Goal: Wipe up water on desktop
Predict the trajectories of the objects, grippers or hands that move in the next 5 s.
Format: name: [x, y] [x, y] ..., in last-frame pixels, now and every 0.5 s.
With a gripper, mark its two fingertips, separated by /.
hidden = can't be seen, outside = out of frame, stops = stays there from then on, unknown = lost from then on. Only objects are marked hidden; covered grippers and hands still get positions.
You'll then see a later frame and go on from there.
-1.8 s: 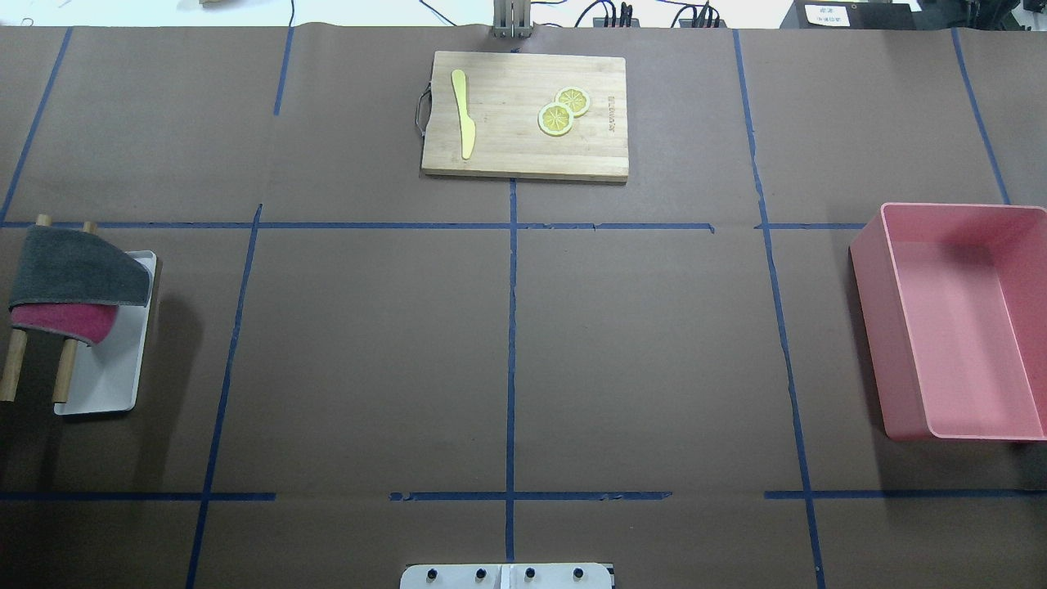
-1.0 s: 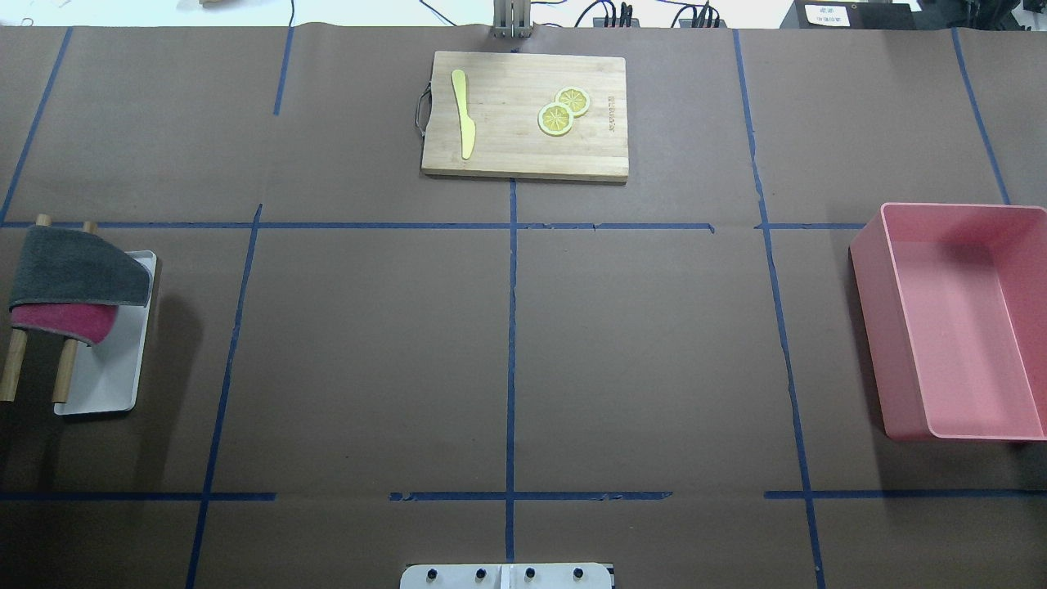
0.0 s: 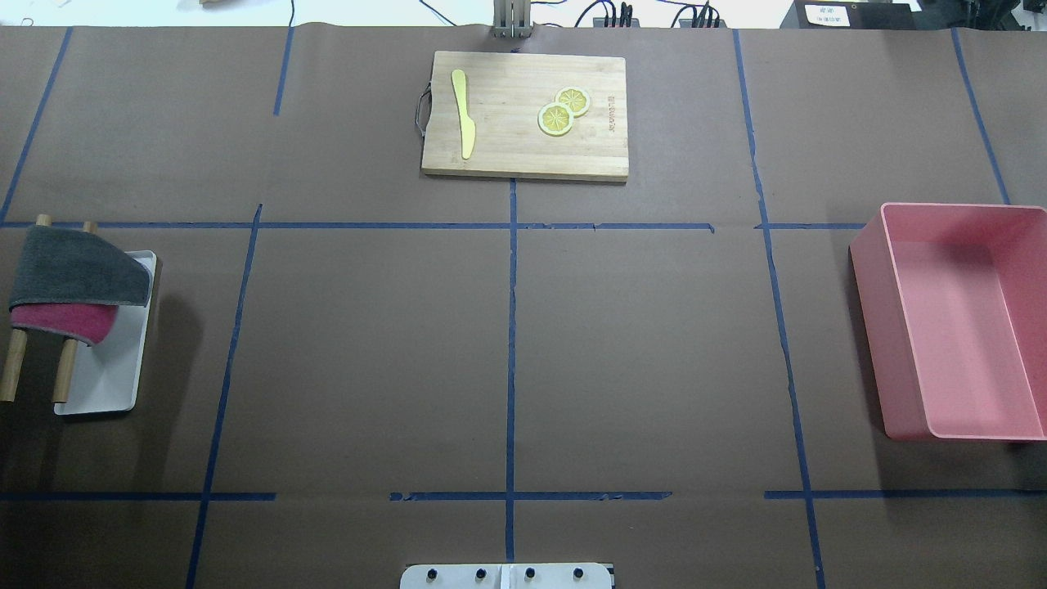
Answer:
grey and pink cloth: [77, 283] [77, 283] [77, 283] [77, 283] [77, 283] [77, 283] [77, 283] [77, 283] [77, 285] [73, 289] [55, 280]
robot's left gripper: outside outside outside outside outside/[19, 248] outside/[41, 257] [10, 271]/[40, 262] [19, 269]/[37, 264] [27, 270]/[34, 268] [31, 277]/[32, 277] outside

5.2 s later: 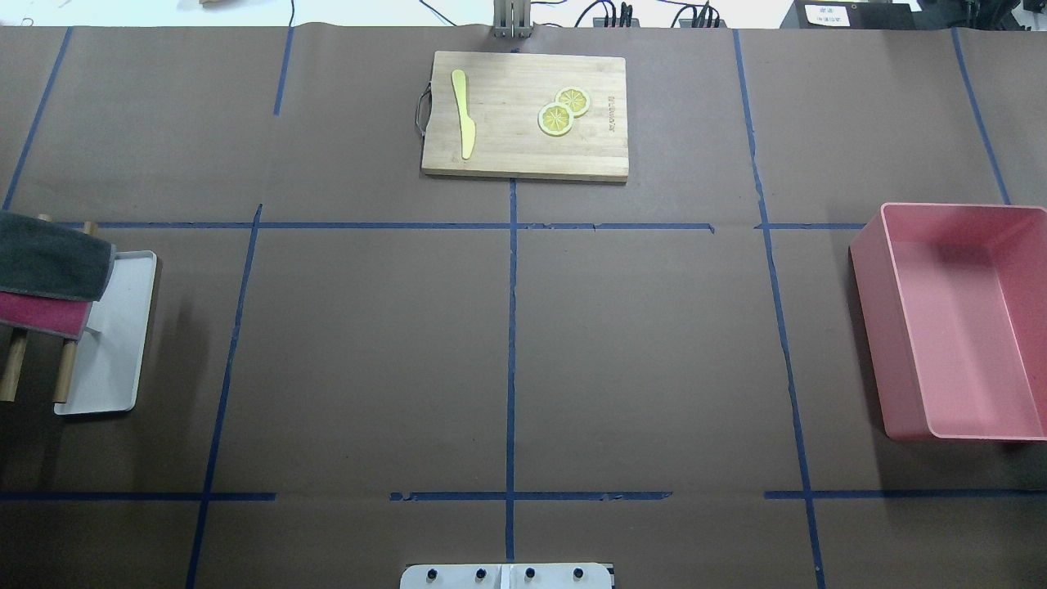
grey and pink cloth: [46, 272] [40, 251] [47, 164] [121, 124] [225, 133] [303, 158] [380, 183] [447, 205] [482, 219] [494, 225] [495, 229]
robot's left gripper: outside outside [13, 103]/[15, 101] [86, 72]/[88, 71] [195, 89]/[197, 87] [281, 109]/[283, 107] [365, 140]/[366, 138] [433, 171]/[434, 169] [474, 185]/[476, 183] [489, 194]/[490, 192] [493, 193]/[495, 191]
robot's right gripper: outside outside outside [929, 98]/[983, 104] [713, 106]/[766, 112] [563, 192]/[624, 167] [498, 234]/[566, 197] [487, 245]/[555, 207] [482, 256]/[549, 218] [482, 258]/[547, 220] [481, 258]/[542, 224]

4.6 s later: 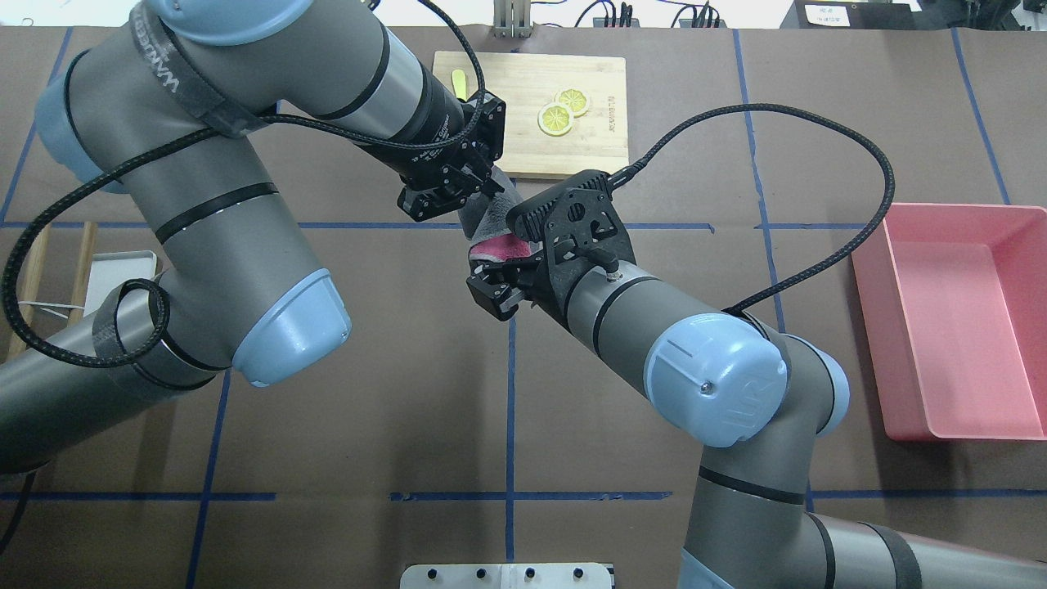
grey and pink cloth: [496, 226] [495, 230] [493, 236] [495, 236] [498, 234] [567, 252] [630, 270] hidden [733, 280] [719, 297] [694, 330]
robot's left gripper: [491, 193]/[493, 191] [493, 194]/[494, 192] [490, 195]/[492, 192] [470, 215]/[506, 169] [451, 219]/[504, 151] [325, 179]/[383, 116] [147, 182]/[224, 128] [26, 217]/[116, 173] outside/[48, 186] outside/[41, 187] outside/[38, 182]
robot's right gripper: [481, 258]/[547, 221] [486, 254]/[533, 227] [506, 241]/[508, 240] [505, 243]/[507, 242] [510, 243]/[512, 242] [574, 253]/[576, 252] [664, 253]/[666, 252] [715, 247]/[716, 246] [767, 243]/[768, 242] [760, 277]/[761, 276] [699, 325]/[700, 323]

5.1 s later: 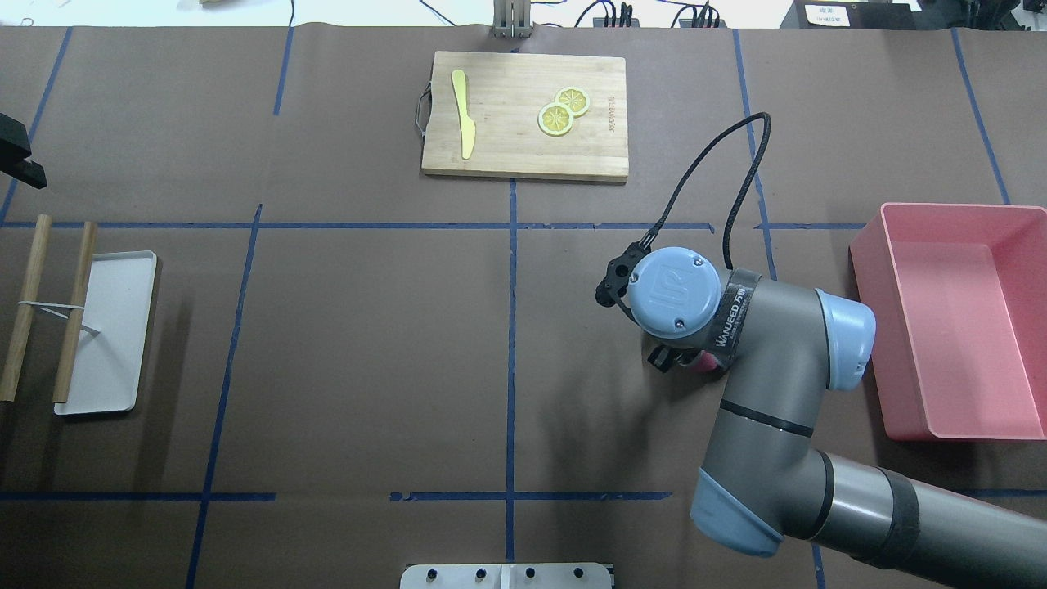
grey and pink cloth: [690, 335] [668, 389] [656, 411] [666, 358] [684, 284] [698, 264] [678, 320] [653, 402] [655, 408] [693, 362] [804, 342]
robot's left gripper: outside/[38, 182] outside/[35, 179] outside/[35, 178] outside/[34, 178] outside/[33, 180] outside/[33, 180] outside/[33, 179] outside/[28, 174] outside/[23, 172] outside/[10, 173] outside
robot's right gripper: [692, 332]/[693, 331] [649, 392]/[650, 390] [644, 401]/[646, 399] [675, 327]/[676, 326] [714, 262]/[715, 261] [728, 245]/[729, 244] [678, 311]/[679, 310] [654, 411]/[656, 410] [669, 404]/[671, 404] [756, 301]/[758, 300] [908, 242]/[910, 241]

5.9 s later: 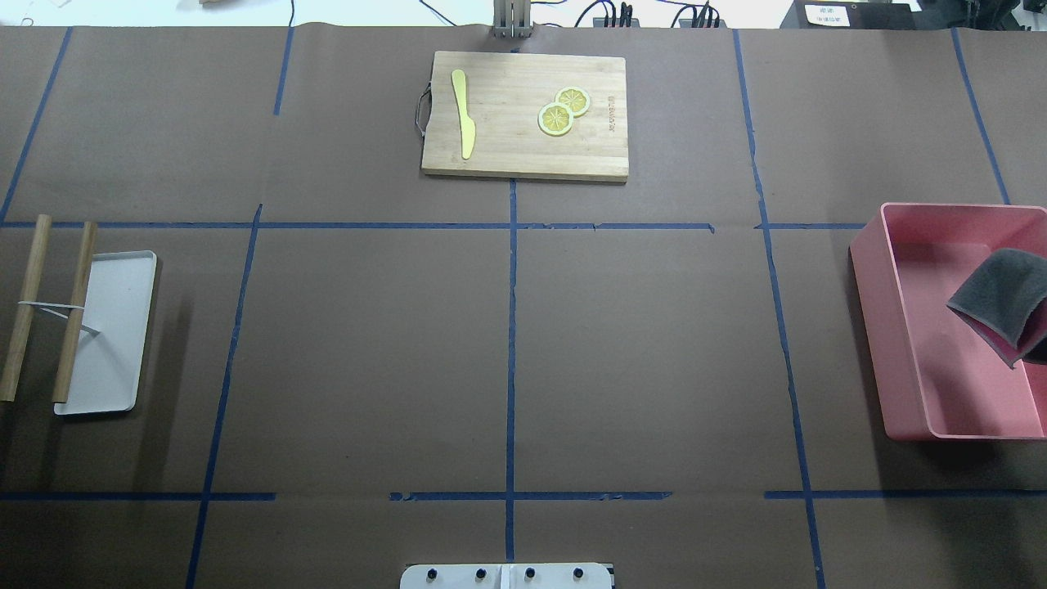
grey and pink cloth: [1006, 306] [989, 315] [972, 330] stops

